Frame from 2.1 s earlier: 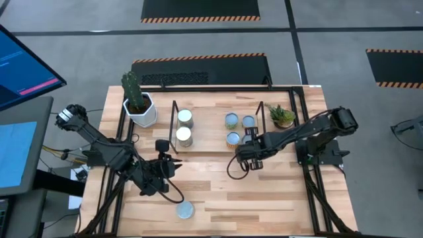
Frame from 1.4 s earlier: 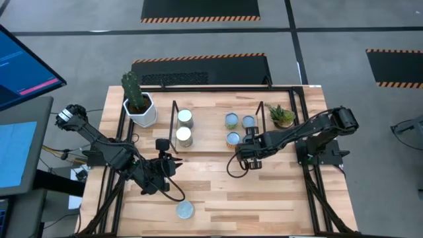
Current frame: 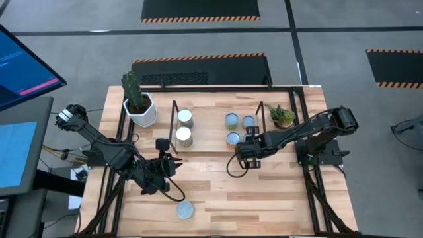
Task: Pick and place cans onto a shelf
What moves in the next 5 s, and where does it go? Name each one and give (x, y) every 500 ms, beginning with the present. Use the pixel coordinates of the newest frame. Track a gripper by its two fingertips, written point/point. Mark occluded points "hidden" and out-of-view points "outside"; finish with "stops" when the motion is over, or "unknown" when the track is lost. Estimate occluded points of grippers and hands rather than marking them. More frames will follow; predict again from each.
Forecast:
large can with yellow-green label: (185, 210) (185, 210) (185, 210) (185, 210) (185, 210) (186, 211) (187, 211) (191, 198) (198, 177) (204, 155) (207, 144)
robot's left gripper: (182, 160)/(182, 162) (182, 160)/(182, 162) (182, 160)/(182, 162) (183, 185)/(182, 188) (184, 193)/(183, 198) (184, 199)/(183, 205) (185, 202)/(185, 206) (190, 198)/(190, 198) (195, 186)/(195, 186) (207, 152)/(207, 152) (206, 129)/(206, 129)
robot's right gripper: (247, 149)/(247, 143) (246, 146)/(246, 139) (247, 161)/(248, 155) (248, 189)/(249, 183) (253, 197)/(254, 191) (253, 197)/(254, 191) (253, 197)/(254, 191) (253, 197)/(254, 191) (256, 200)/(256, 194) stops

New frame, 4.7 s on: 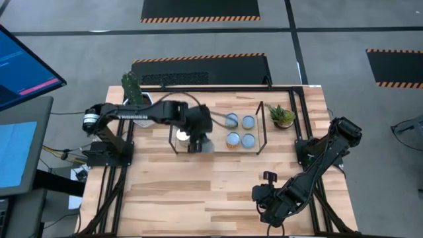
large can with yellow-green label: (206, 147) (207, 142) (207, 138) stops
robot's left gripper: (206, 138)/(206, 138) (209, 132)/(209, 132) (207, 127)/(207, 127) (206, 122)/(206, 125) (206, 130)/(205, 134) (212, 169)/(211, 174) (198, 174)/(197, 179) (186, 168)/(187, 173) (182, 165)/(183, 169) (171, 170)/(171, 174) (164, 169)/(165, 172)
robot's right gripper: (256, 201)/(257, 195) (256, 199)/(256, 193) (256, 200)/(257, 194) (259, 203)/(259, 197) (258, 197)/(259, 191) (253, 190)/(254, 184) (250, 186)/(251, 181) (247, 181)/(249, 175) (242, 158)/(244, 153) (246, 143)/(246, 138) (247, 139)/(247, 134)

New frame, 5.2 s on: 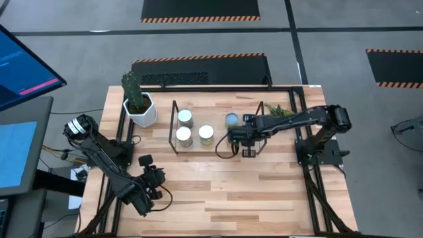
robot's right gripper: (245, 139)/(245, 134) (241, 140)/(241, 135) (237, 138)/(237, 133) (240, 142)/(240, 137) (237, 142)/(237, 137) (237, 132)/(237, 127) (243, 118)/(243, 113) (240, 121)/(240, 116) (235, 121)/(235, 116) (244, 125)/(244, 120) (239, 148)/(240, 143)

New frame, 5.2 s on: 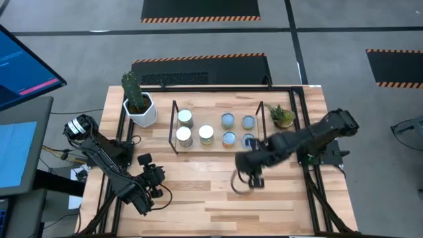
robot's right gripper: (244, 169)/(244, 163) (251, 191)/(251, 184) (252, 192)/(252, 186) (220, 175)/(218, 168) (200, 128)/(199, 122) (203, 117)/(203, 115) (206, 124)/(206, 123) (206, 126)/(206, 125) (206, 127)/(206, 125) (206, 119)/(206, 118) (232, 127)/(232, 126)

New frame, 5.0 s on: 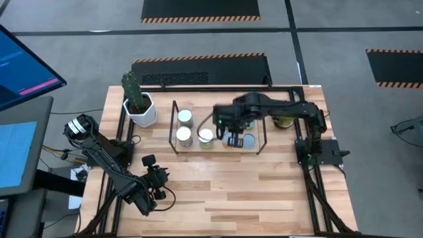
robot's right gripper: (232, 127)/(232, 126) (234, 150)/(233, 149) (191, 146)/(191, 145) (180, 135)/(181, 134) (177, 131)/(177, 130) (185, 122)/(185, 121) (181, 125)/(181, 124) (182, 135)/(183, 134) (181, 136)/(181, 135) (186, 133)/(186, 132) (187, 134)/(188, 133)

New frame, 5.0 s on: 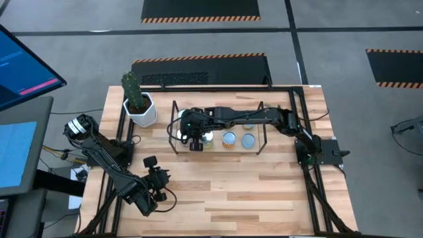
robot's right gripper: (187, 134)/(188, 133) (189, 134)/(189, 133) (181, 120)/(181, 119) (183, 100)/(183, 99) (185, 109)/(185, 108) (185, 114)/(185, 113) (188, 116)/(188, 115) (190, 117)/(190, 116) (190, 116)/(190, 115) (190, 115)/(190, 114) (228, 137)/(229, 136)

